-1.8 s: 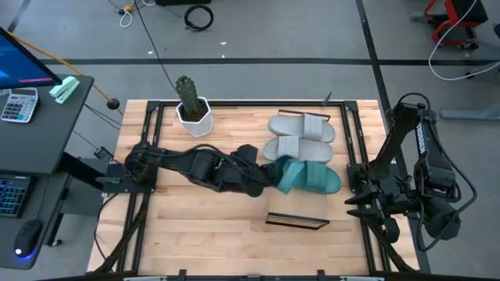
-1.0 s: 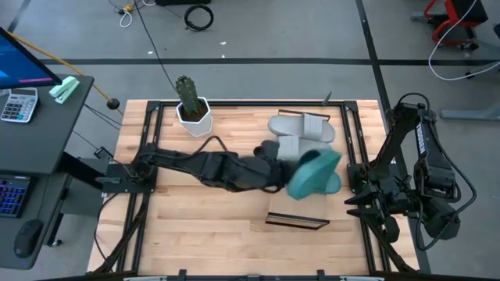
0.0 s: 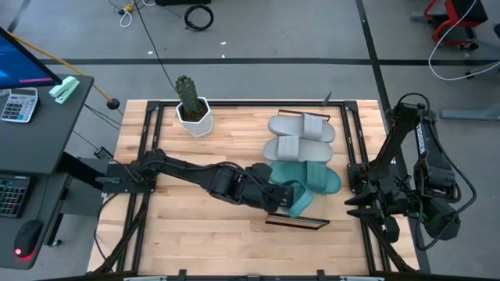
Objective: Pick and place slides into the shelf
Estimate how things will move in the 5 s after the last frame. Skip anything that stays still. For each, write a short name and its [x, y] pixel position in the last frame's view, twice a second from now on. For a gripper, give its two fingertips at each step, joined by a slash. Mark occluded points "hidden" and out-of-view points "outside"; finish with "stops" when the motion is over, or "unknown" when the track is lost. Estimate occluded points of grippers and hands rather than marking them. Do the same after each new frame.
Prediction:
teal slide sandal: [294, 199] [295, 197] [295, 196] [292, 199] [287, 195] [289, 198] [292, 200] [294, 199] [298, 201] [304, 207] [304, 205]
robot's left gripper: [281, 194]/[282, 194] [280, 191]/[281, 191] [278, 189]/[278, 189] [277, 193]/[278, 193] [269, 189]/[269, 189] [270, 194]/[271, 194] [274, 195]/[274, 195] [276, 193]/[277, 193] [280, 196]/[281, 196] [287, 197]/[288, 197] [293, 196]/[294, 196]
robot's right gripper: [347, 212]/[344, 203] [347, 215]/[345, 206] [352, 204]/[351, 198] [352, 204]/[351, 198] [352, 204]/[351, 198] [351, 202]/[351, 197] [352, 203]/[351, 197] [352, 203]/[351, 197] [352, 203]/[351, 197] stops

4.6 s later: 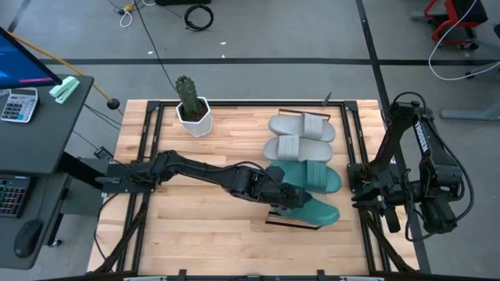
teal slide sandal: [305, 208] [304, 204] [303, 200] [299, 194] [296, 189] [294, 187] [293, 185] [295, 186] [304, 189] [312, 188] [314, 188]
teal slide sandal: [305, 176] [306, 173] [307, 171] [308, 169] [308, 167] [307, 166] [307, 165] [308, 163] stops
light grey slide sandal: [298, 150] [299, 148] [301, 145] [302, 142] [302, 140] [302, 139] [302, 139] [302, 138] stops
light grey slide sandal: [302, 128] [303, 126] [305, 123] [306, 121] [306, 119] [306, 118] [306, 118] [307, 117] stops
black-framed wooden shelf: [301, 169] [302, 166] [304, 164] [305, 162] [305, 160] [304, 159] [304, 158] [304, 156] stops
robot's left gripper: [288, 197]/[289, 197] [294, 195]/[295, 195] [293, 193]/[294, 193] [282, 186]/[283, 186] [276, 178]/[277, 178] [274, 176]/[275, 176] [272, 174]/[273, 174] [275, 175]/[276, 175] [286, 178]/[288, 178] [288, 176]/[298, 177] [292, 175]/[304, 175]

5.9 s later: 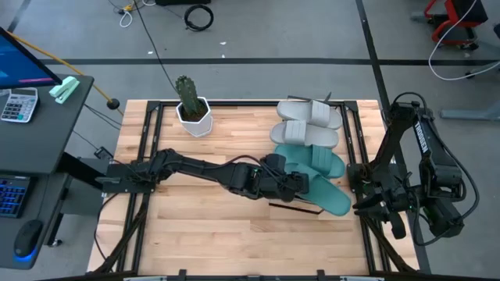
robot's left gripper: [293, 175]/[304, 176] [288, 171]/[300, 172] [269, 165]/[279, 167] [264, 165]/[274, 169] [260, 166]/[268, 173] [301, 169]/[308, 176] [324, 185]/[328, 188] [297, 170]/[300, 174] [251, 163]/[253, 166] [248, 168]/[249, 170] [249, 169]/[249, 171]
robot's right gripper: [354, 213]/[352, 207] [354, 213]/[352, 207] [354, 214]/[353, 208] [355, 215]/[353, 209] [342, 211]/[341, 207] [336, 206]/[337, 202] [344, 215]/[344, 211] [349, 220]/[349, 215] [340, 199]/[341, 196] [337, 192]/[338, 190] [332, 164]/[332, 164]

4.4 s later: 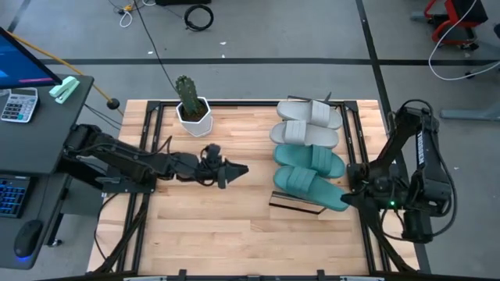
robot's right gripper: [340, 198]/[341, 196] [331, 164]/[331, 163] [343, 182]/[343, 181] [352, 196]/[352, 195] [358, 203]/[359, 202] [351, 210]/[358, 202] [360, 222]/[365, 212] [343, 213]/[346, 209] [340, 210]/[344, 206] [342, 204]/[346, 200] [337, 196]/[341, 191]

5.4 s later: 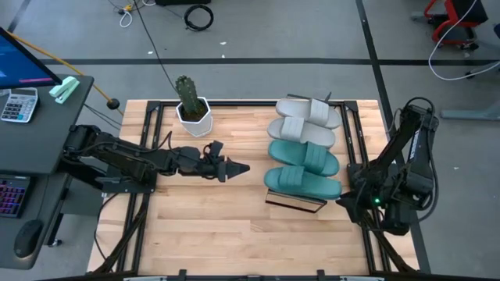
robot's left gripper: [249, 167]/[249, 168] [249, 166]/[250, 167] [249, 170]/[249, 171] [248, 178]/[248, 179] [270, 196]/[271, 199] [271, 188]/[273, 193] [272, 186]/[275, 190] [274, 183]/[276, 186] [275, 186]/[277, 189] [278, 189]/[280, 192] [278, 190]/[280, 192]
robot's right gripper: [335, 200]/[339, 195] [331, 197]/[335, 192] [330, 199]/[334, 194] [327, 207]/[333, 200] [330, 196]/[334, 189] [331, 196]/[334, 188] [331, 196]/[334, 188] [331, 195]/[334, 187] [330, 196]/[333, 188] [321, 194]/[326, 186] [306, 185]/[310, 180]

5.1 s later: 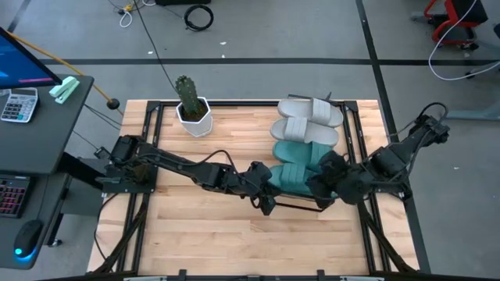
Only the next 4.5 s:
robot's left gripper: [279, 190]/[280, 192] [281, 185]/[283, 188] [279, 185]/[280, 187] [279, 185]/[280, 187] [277, 185]/[278, 188] [283, 184]/[285, 188] [293, 177]/[294, 180] [299, 172]/[299, 172] [303, 157]/[303, 158] [251, 142]/[251, 142]
robot's right gripper: [305, 184]/[308, 180] [299, 184]/[299, 184] [294, 195]/[294, 195] [299, 187]/[299, 187] [296, 192]/[296, 192] [309, 190]/[311, 188] [339, 178]/[339, 177] [353, 186]/[353, 185] [355, 192]/[355, 192] [354, 195]/[354, 195]

